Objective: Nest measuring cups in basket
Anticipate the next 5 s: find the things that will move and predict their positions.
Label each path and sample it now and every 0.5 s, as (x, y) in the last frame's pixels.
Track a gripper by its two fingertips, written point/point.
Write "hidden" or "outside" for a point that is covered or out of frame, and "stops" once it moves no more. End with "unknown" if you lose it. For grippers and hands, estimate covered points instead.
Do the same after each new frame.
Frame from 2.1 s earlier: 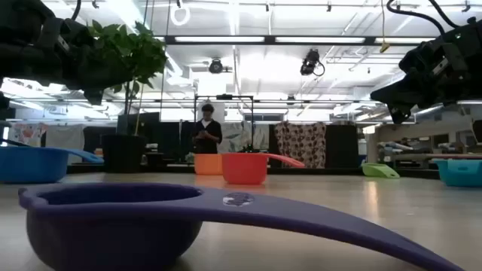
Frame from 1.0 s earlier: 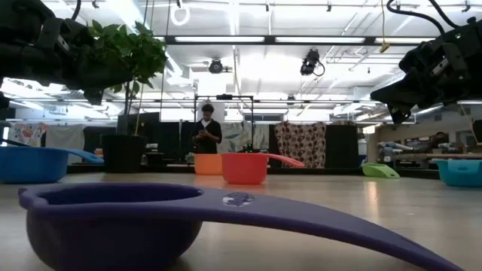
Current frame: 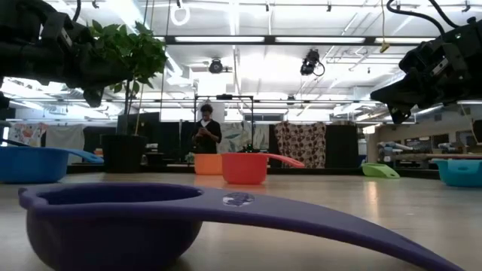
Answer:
robot's left gripper: (135, 76)/(134, 75) (135, 74)/(135, 73) (137, 76)/(137, 76) (125, 43)/(125, 43) (146, 34)/(146, 33) (171, 50)/(173, 43) (206, 93)/(209, 92) (213, 105)/(219, 103) (223, 123)/(232, 120) (221, 136)/(230, 134) (220, 147)/(230, 146)
robot's right gripper: (370, 96)/(370, 97) (370, 96)/(370, 96) (369, 84)/(368, 85) (373, 19)/(372, 21) (378, 4)/(377, 5) outside outside outside/(376, 1) stops

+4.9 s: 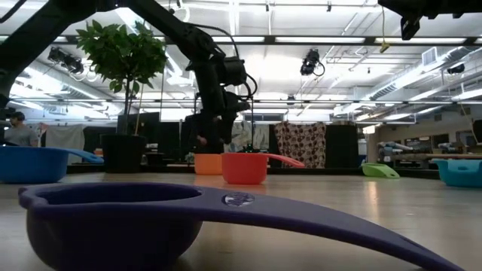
robot's left gripper: (219, 146)/(229, 144) (218, 149)/(228, 149) (219, 155)/(228, 154) (218, 166)/(224, 166) (216, 167)/(217, 167) (219, 170)/(220, 170) (226, 171)/(228, 171) (224, 173)/(230, 173) (219, 156)/(225, 155) (197, 100)/(201, 97) (143, 59)/(150, 56)

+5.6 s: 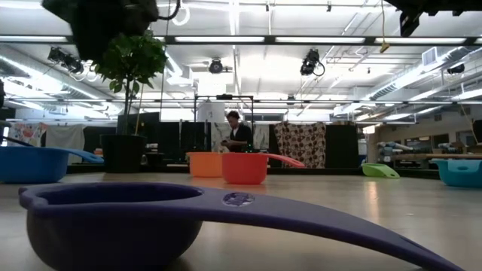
blue measuring cup: (36, 163) (36, 163) (36, 163) (35, 163) (32, 163) (29, 162) (114, 125) (186, 98) (217, 112) (215, 131) (213, 137)
robot's left gripper: (83, 63)/(91, 63) (30, 87)/(36, 88) (18, 131)/(21, 133) (26, 146)/(28, 149) (11, 158)/(12, 162) (24, 168)/(24, 169) (131, 120)/(131, 120) (193, 96)/(193, 96) (228, 110)/(229, 110) (222, 133)/(223, 133) (221, 138)/(221, 138)

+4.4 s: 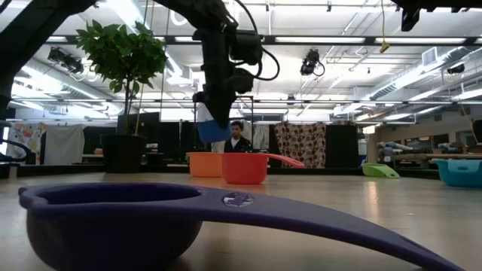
blue measuring cup: (215, 130) (214, 136) (213, 139) (212, 139) (210, 140) (211, 142) (212, 148) (212, 154) (213, 155) stops
robot's left gripper: (223, 130)/(224, 130) (221, 138)/(222, 138) (220, 139)/(221, 139) (220, 139)/(220, 139) (218, 139)/(218, 139) (220, 144)/(220, 144) (217, 155)/(218, 155) (220, 156)/(222, 156) (220, 156)/(222, 155) (214, 150)/(217, 150) (212, 132)/(216, 130)

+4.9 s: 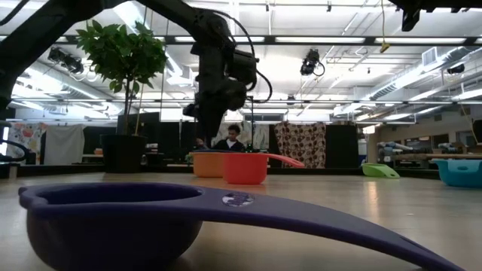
robot's left gripper: (210, 139)/(214, 138) (227, 84)/(230, 81) (216, 11)/(218, 6) outside outside outside outside outside stops
robot's right gripper: outside outside outside/(367, 1) outside outside outside (260, 31)/(260, 32) (248, 84)/(250, 90) (245, 111)/(250, 118) (258, 121)/(263, 127) (254, 135)/(258, 141)

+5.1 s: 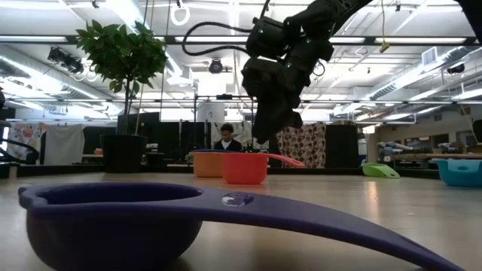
red measuring cup: (249, 167) (246, 166) (246, 167) (245, 167) (245, 167) (245, 167) (258, 166) (261, 163) (267, 149) (250, 109) (237, 89)
robot's right gripper: (252, 138)/(257, 144) (251, 148)/(256, 153) (253, 149)/(257, 153) (252, 149)/(256, 153) (250, 148)/(254, 152) (249, 148)/(254, 152) (252, 176)/(256, 179) (253, 179)/(254, 179) (260, 162)/(261, 162) (238, 111)/(238, 111) (226, 97)/(226, 97)

